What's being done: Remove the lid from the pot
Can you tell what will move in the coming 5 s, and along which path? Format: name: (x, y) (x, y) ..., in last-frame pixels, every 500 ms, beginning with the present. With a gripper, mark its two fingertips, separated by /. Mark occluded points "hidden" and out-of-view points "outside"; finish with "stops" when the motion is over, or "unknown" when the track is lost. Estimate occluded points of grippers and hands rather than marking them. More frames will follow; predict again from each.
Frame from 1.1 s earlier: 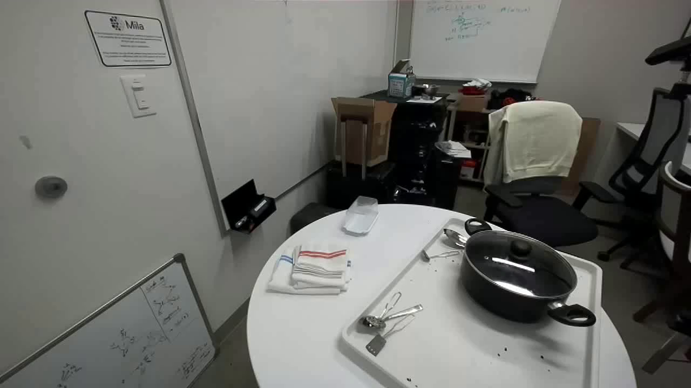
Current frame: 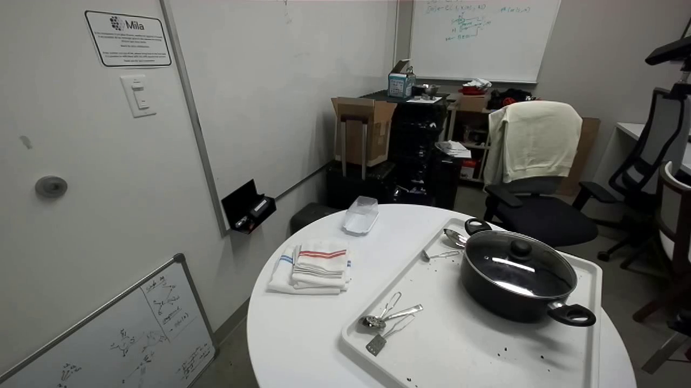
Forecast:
gripper: outside outside (678, 138)/(672, 140) (612, 175)/(598, 185) (583, 201)/(568, 214) (559, 216)/(543, 229) (543, 227)/(529, 241) (530, 235)/(517, 250) (524, 242)/(513, 255) stops

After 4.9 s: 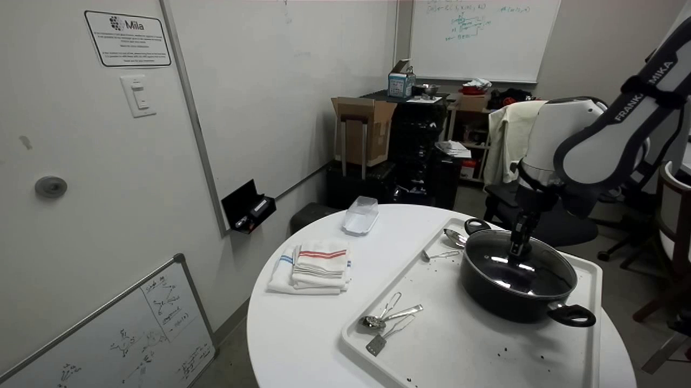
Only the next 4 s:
glass pot lid with black knob: (520, 262) (526, 276) (531, 290) (535, 304) (530, 329) (510, 340) (491, 346) (484, 350) (484, 355)
gripper: (521, 245)/(514, 253) (526, 235)/(521, 244) (529, 248)/(527, 259) (527, 279)/(533, 296) (521, 303)/(530, 324) (500, 315)/(508, 337) (485, 323)/(492, 344) (479, 329)/(484, 350) (480, 334)/(485, 355)

